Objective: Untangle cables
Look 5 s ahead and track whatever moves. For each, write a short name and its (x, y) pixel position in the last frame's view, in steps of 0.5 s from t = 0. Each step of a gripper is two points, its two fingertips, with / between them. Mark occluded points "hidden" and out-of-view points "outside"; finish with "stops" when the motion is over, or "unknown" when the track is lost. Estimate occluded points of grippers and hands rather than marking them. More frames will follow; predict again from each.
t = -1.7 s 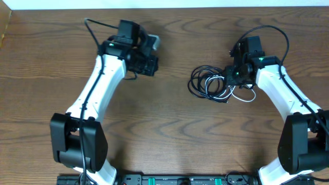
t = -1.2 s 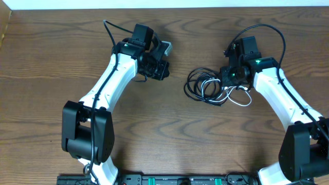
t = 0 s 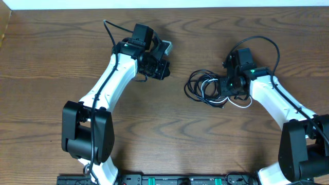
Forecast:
white cable: (224, 95) (224, 95) (224, 95) (224, 95) (224, 95) (214, 93) (211, 92) (210, 91) (208, 89) (211, 89) (212, 88)
robot's left gripper: (169, 73)/(170, 73) (170, 72)/(170, 73) (170, 72)/(170, 72) (170, 72)/(171, 72) (171, 72)/(171, 72) (171, 72)/(171, 72) (175, 74)/(176, 75) (190, 87)/(191, 88) (196, 93)/(198, 94) (191, 88)/(196, 91) (192, 90)/(197, 93)
robot's right gripper: (218, 89)/(229, 89) (216, 86)/(226, 85) (224, 85)/(235, 85) (227, 90)/(238, 91) (225, 93)/(234, 94) (223, 88)/(223, 88) (217, 75)/(217, 75) (217, 71)/(217, 71) stops

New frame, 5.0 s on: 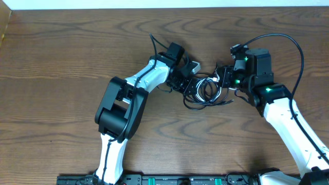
white cable: (212, 88) (214, 89) (196, 83) (174, 76) (155, 70) (155, 69) (170, 71) (180, 75) (190, 79) (196, 81) (196, 80)
long black cable: (207, 91) (210, 91) (187, 84) (159, 75) (138, 69) (151, 72) (171, 80) (184, 82) (196, 85) (204, 87) (205, 87)
second black cable: (205, 94) (208, 94) (186, 86) (158, 78) (135, 70) (137, 70) (157, 74) (169, 74) (181, 74) (189, 73) (190, 73)
robot's left gripper: (192, 90)/(197, 93) (194, 90)/(199, 93) (197, 91)/(197, 92) (161, 74)/(162, 74) (122, 68)/(123, 68) (123, 68)/(124, 68) (153, 61)/(154, 61) (172, 60)/(172, 60) (187, 63)/(188, 63) (194, 66)/(195, 66) (195, 65)/(196, 66)
robot's right gripper: (218, 70)/(218, 70) (218, 70)/(218, 70) (218, 70)/(218, 70) (222, 70)/(222, 70) (251, 65)/(251, 65) (264, 76)/(274, 79) (239, 80)/(252, 81) (217, 81)/(228, 78) (202, 80)/(212, 76) (196, 79)/(206, 75) (197, 78)/(208, 75)

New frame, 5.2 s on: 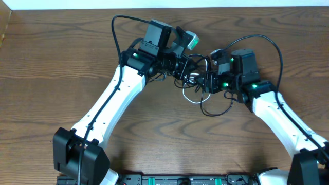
white cable: (196, 80) (196, 80) (209, 79) (217, 78) (208, 76) (199, 77) (202, 78) (207, 79) (198, 82) (177, 76) (179, 77)
long black cable: (205, 86) (205, 83) (214, 82) (220, 80) (211, 79) (205, 80) (201, 79) (200, 76) (188, 74) (179, 73) (186, 75)
second black cable: (190, 73) (192, 72) (199, 69) (204, 66) (197, 66) (191, 68) (184, 67) (183, 69) (165, 70) (148, 68) (156, 71)
robot's left gripper: (197, 66)/(198, 66) (193, 64)/(194, 65) (159, 48)/(160, 48) (180, 56)/(184, 59) (190, 61)/(197, 67) (185, 59)/(191, 63) (172, 53)/(173, 53) (141, 44)/(142, 44) (110, 41)/(111, 41) (101, 41)/(102, 41) (141, 46)/(142, 46)
robot's right gripper: (195, 78)/(205, 76) (206, 78)/(206, 78) (231, 78)/(231, 78) (223, 72)/(223, 72) (211, 70)/(211, 70) (203, 72)/(203, 72) (203, 72)/(203, 72) (224, 71)/(224, 71) (274, 76)/(274, 76) (287, 83)/(288, 83) (260, 81)/(272, 85)

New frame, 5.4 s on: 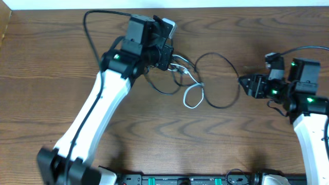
white cable: (187, 81) (204, 103) (199, 100) (193, 94) (198, 79) (202, 79) (201, 79) (201, 79) (200, 82) (200, 83) (199, 79)
long black cable: (194, 77) (212, 95) (212, 94) (211, 92) (209, 87) (210, 86) (209, 85) (209, 84) (208, 86) (207, 86) (203, 82)
second black cable: (166, 76) (187, 92) (184, 89) (182, 82) (188, 76) (192, 74) (193, 75) (193, 75) (192, 77) (193, 80) (189, 78)
robot's left gripper: (173, 49)/(174, 49) (177, 49)/(178, 49) (177, 48)/(178, 49) (171, 44)/(176, 47) (171, 47)/(188, 60) (177, 51)/(191, 66) (178, 54)/(192, 68) (178, 52)/(192, 66) (183, 53)/(196, 67) (192, 60)/(196, 66) (181, 56)/(181, 57)
robot's right gripper: (238, 78)/(250, 78) (217, 80)/(229, 79) (196, 87)/(207, 84) (200, 80)/(200, 80) (206, 63)/(206, 63) (207, 62)/(207, 62) (209, 64)/(209, 64) (209, 65)/(209, 65) (208, 67)/(208, 67) (207, 68)/(207, 68) (210, 68)/(210, 68)

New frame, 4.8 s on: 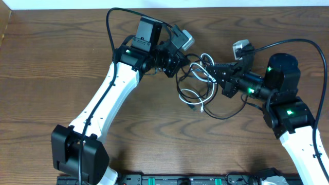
white cable: (200, 82) (197, 73) (160, 75) (138, 65) (170, 73) (182, 85) (181, 88) (179, 91) (177, 92) (180, 90) (187, 82)
long black cable: (207, 85) (198, 78) (174, 75) (167, 73) (187, 79) (203, 90) (203, 90) (203, 90) (203, 91) (206, 95) (204, 88)
second black cable: (193, 82) (184, 72) (137, 67) (131, 63) (160, 72) (176, 81) (176, 80) (176, 80) (176, 80) (177, 80) (181, 71)
robot's left gripper: (189, 60)/(189, 61) (161, 48)/(161, 49) (119, 40)/(120, 40) (125, 39)/(126, 39) (166, 45)/(166, 46) (181, 49)/(182, 50) (183, 49)/(184, 50) (184, 49)/(184, 50) (184, 49)/(184, 50) (184, 49)/(185, 50) (174, 45)/(175, 46)
robot's right gripper: (208, 68)/(208, 68) (217, 64)/(217, 64) (251, 60)/(251, 60) (245, 69)/(257, 66) (222, 71)/(234, 70) (199, 80)/(211, 78) (184, 84)/(195, 82) (183, 84)/(194, 82) (179, 85)/(190, 83) (180, 89)/(180, 89) (185, 77)/(185, 77)

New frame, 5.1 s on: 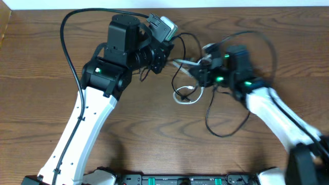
white cable: (189, 80) (234, 73) (279, 79) (291, 75) (255, 83) (222, 85) (211, 91) (200, 93) (190, 94) (184, 94) (184, 94)
long black cable: (204, 85) (212, 72) (210, 67) (211, 62) (202, 70) (188, 76) (184, 80) (183, 82) (184, 84) (186, 85) (188, 85)
second black cable: (182, 69) (197, 63) (190, 53) (189, 57) (189, 71) (181, 73) (177, 77) (168, 80) (158, 83) (151, 85) (148, 85)
robot's left gripper: (171, 44)/(172, 45) (151, 38)/(152, 38) (112, 29)/(113, 30) (90, 29)/(91, 29) (65, 31)/(66, 31) (51, 32)/(52, 32) (50, 33)/(51, 32) (64, 29)/(65, 29) (104, 24)/(105, 25) (122, 26)/(123, 26) (122, 26)/(123, 26)
robot's right gripper: (191, 70)/(191, 70) (237, 60)/(237, 60) (273, 62)/(273, 62) (294, 68)/(294, 68) (315, 74)/(315, 74) (325, 77)/(325, 77) (315, 80)/(315, 80) (249, 69)/(264, 72) (205, 79)/(218, 79) (180, 87)/(191, 86) (172, 88)/(187, 88)

